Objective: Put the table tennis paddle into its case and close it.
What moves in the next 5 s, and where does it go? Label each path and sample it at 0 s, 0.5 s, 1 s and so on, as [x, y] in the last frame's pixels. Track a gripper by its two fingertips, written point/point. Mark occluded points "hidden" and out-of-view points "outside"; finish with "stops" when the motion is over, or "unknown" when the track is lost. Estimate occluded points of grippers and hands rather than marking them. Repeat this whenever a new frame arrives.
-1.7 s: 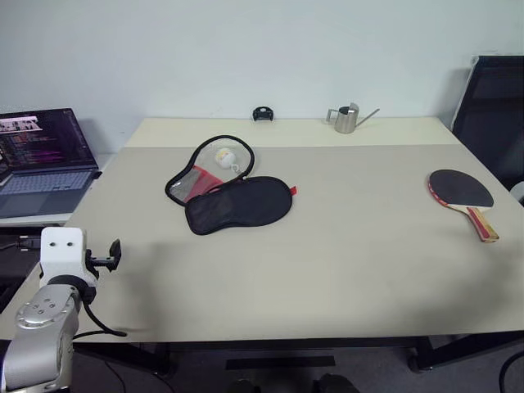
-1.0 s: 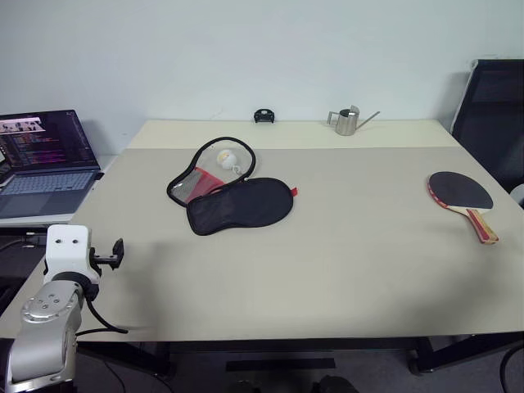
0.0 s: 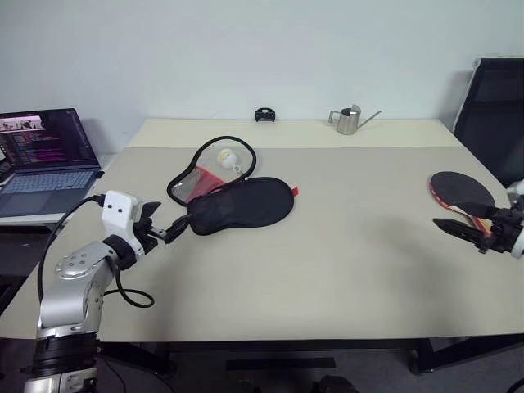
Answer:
black and red paddle case: [229, 188] [230, 187] [232, 186] [242, 186] [255, 186] [268, 186] [282, 196] [290, 199] [292, 201] [295, 204] [294, 205]
table tennis paddle: [465, 199] [467, 200] [468, 201] [473, 203] [480, 207] [486, 210] [486, 210] [486, 210] [485, 210] [483, 208] [481, 206]
white duck keychain: [228, 160] [229, 158] [230, 156] [237, 156] [246, 156] [255, 156] [264, 164] [269, 168] [268, 168] stops
left gripper: [192, 215]/[161, 202] [205, 217]/[183, 209] [218, 219]/[205, 216] [222, 218]/[214, 215] [235, 219]/[229, 216] [248, 221]/[244, 217] [262, 232]/[258, 227] [272, 232]/[267, 227] [287, 233]/[276, 228] [297, 243]/[278, 231] [257, 217]/[244, 189]
right gripper: [432, 219]/[454, 205] [405, 220]/[422, 199] [378, 221]/[390, 194] [379, 220]/[391, 194] [380, 220]/[392, 194] [381, 220]/[394, 195] [386, 222]/[400, 196] [388, 222]/[402, 197] [387, 222]/[402, 197] [382, 224]/[397, 200] [359, 232]/[375, 215]

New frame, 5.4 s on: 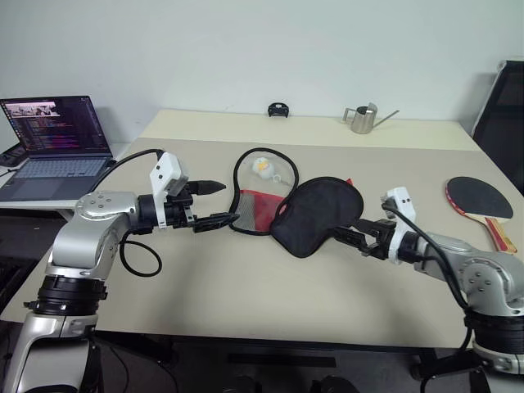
black and red paddle case: [294, 205] [292, 204] [291, 203] [296, 206] [302, 210] [321, 215] [323, 209] [326, 205] stops
table tennis paddle: [481, 206] [480, 205] [477, 204] [476, 203] [474, 201] [473, 200] stops
white duck keychain: [264, 170] [263, 169] [261, 169] [264, 171] [268, 174] [279, 180] stops
left gripper: [240, 216]/[227, 187] [242, 215]/[229, 186] [244, 215]/[232, 186] [252, 215]/[239, 185] [261, 214]/[248, 184] [275, 222]/[264, 192] [281, 223]/[271, 192] [282, 223]/[272, 192] [283, 223]/[274, 192] [300, 221]/[289, 189] [317, 220]/[304, 187]
right gripper: [327, 231]/[348, 221] [314, 242]/[334, 238] [299, 237]/[315, 236] [314, 240]/[323, 238] [332, 243]/[337, 241] [364, 245]/[368, 242] [370, 233]/[373, 231] [371, 228]/[375, 225] [383, 208]/[392, 207] [415, 203]/[438, 193] [437, 212]/[466, 196]

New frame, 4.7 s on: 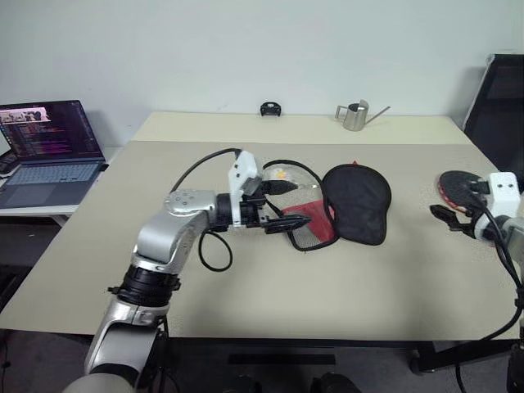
black and red paddle case: [326, 205] [324, 204] [322, 204] [321, 204] [317, 203] [314, 203] [317, 206] [319, 210] [316, 210] [314, 210] [309, 211]
table tennis paddle: [473, 199] [471, 197] [468, 195] [466, 194] [447, 193] [429, 192] [423, 213] [426, 234] [424, 238] [421, 237] [414, 237]
white duck keychain: [282, 178] [280, 178] [278, 178] [277, 179] [273, 179] [269, 179] [276, 180] [281, 181] [280, 181] [278, 182] [275, 184]
left gripper: [311, 219]/[298, 187] [321, 220]/[308, 187] [330, 220]/[317, 187] [338, 220]/[325, 187] [324, 229]/[313, 195] [309, 237]/[301, 204] [311, 244]/[302, 210] [313, 248]/[304, 214] stops
right gripper: [430, 208]/[461, 191] [442, 215]/[470, 199] [454, 222]/[479, 207] [461, 227]/[485, 212] [448, 228]/[468, 217] [435, 228]/[452, 221] [434, 257]/[452, 249] [441, 285]/[462, 275] [430, 284]/[459, 269] [418, 272]/[451, 254] [410, 265]/[440, 248]

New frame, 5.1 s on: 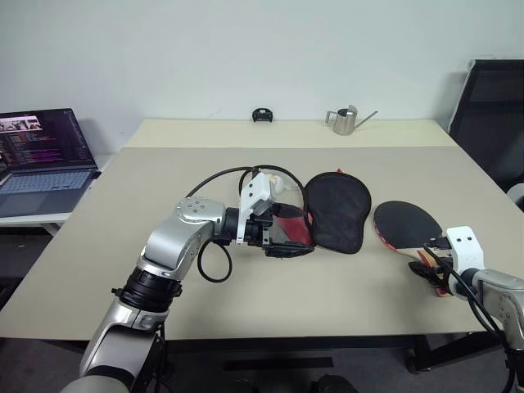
black and red paddle case: [308, 211] [310, 212] [308, 211] [307, 211] [305, 210] [305, 210] [305, 210] [306, 210] [307, 210] [308, 210] [336, 203]
table tennis paddle: [412, 237] [415, 237] [400, 202] [349, 188] [337, 196] [337, 199] [337, 200] [338, 200] [339, 200] [340, 201] [345, 201]
left gripper: [314, 249]/[306, 214] [310, 250]/[300, 216] [293, 241]/[281, 209] [273, 230]/[258, 203] [270, 227]/[254, 201] [272, 228]/[255, 201] [271, 226]/[254, 200] [260, 224]/[241, 202] [250, 223]/[229, 205] [260, 220]/[239, 204] [314, 196]/[294, 184]
right gripper: [409, 264]/[438, 248] [418, 264]/[439, 258] [401, 230]/[419, 226] [350, 213]/[366, 211] [337, 223]/[353, 220] [335, 225]/[352, 222] [316, 210]/[351, 205] [329, 205]/[359, 194] [343, 200]/[366, 184] [347, 196]/[369, 177] [353, 190]/[376, 172]

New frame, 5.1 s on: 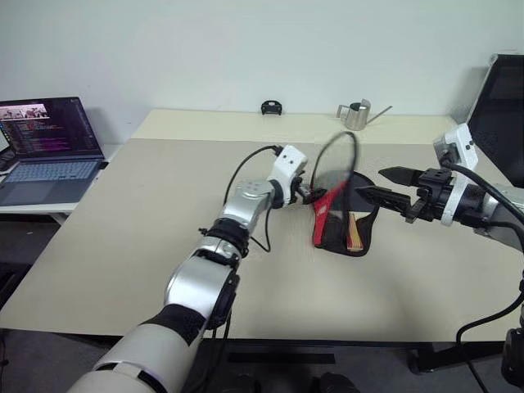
black and red paddle case: [342, 201] [344, 210] [344, 210] [345, 210] [339, 210] [332, 210] [331, 208] [318, 221] [305, 242] [312, 265] [314, 273]
table tennis paddle: [346, 201] [346, 201] [346, 201] [346, 201] [339, 201] [333, 201] [332, 200] [319, 213] [307, 233] [312, 253] [314, 260]
white duck keychain: [280, 180] [280, 180] [280, 180] [280, 180] [275, 181] [270, 182] [269, 182] [269, 181] [275, 188] [272, 202] [274, 209]
left gripper: [327, 191]/[306, 179] [341, 194]/[318, 180] [298, 210]/[282, 188] [284, 203]/[265, 183] [284, 202]/[265, 182] [284, 201]/[265, 181] [280, 207]/[262, 186] [258, 255]/[247, 228] [262, 278]/[256, 247] [258, 298]/[257, 261] [253, 304]/[254, 264]
right gripper: [355, 189]/[378, 171] [367, 197]/[392, 182] [368, 210]/[395, 202] [362, 217]/[387, 214] [352, 219]/[370, 218] [341, 220]/[352, 222] [340, 221]/[346, 223] [325, 235]/[330, 237] [315, 255]/[320, 257] [323, 276]/[328, 279] [327, 284]/[332, 287]

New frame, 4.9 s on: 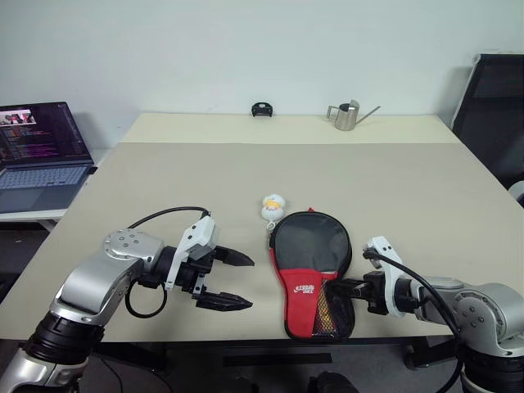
left gripper: [253, 305]/[255, 264] [253, 304]/[254, 264] [252, 303]/[252, 264] [253, 287]/[250, 252] [249, 242]/[234, 215] [250, 218]/[229, 200] [277, 209]/[256, 194] [289, 216]/[268, 201] [290, 218]/[271, 204] [287, 216]/[273, 205] [285, 214]/[275, 206]
right gripper: [326, 285]/[331, 287] [330, 282]/[335, 285] [334, 279]/[349, 273] [333, 267]/[356, 252] [301, 244]/[321, 222] [293, 253]/[313, 232] [288, 253]/[309, 233] stops

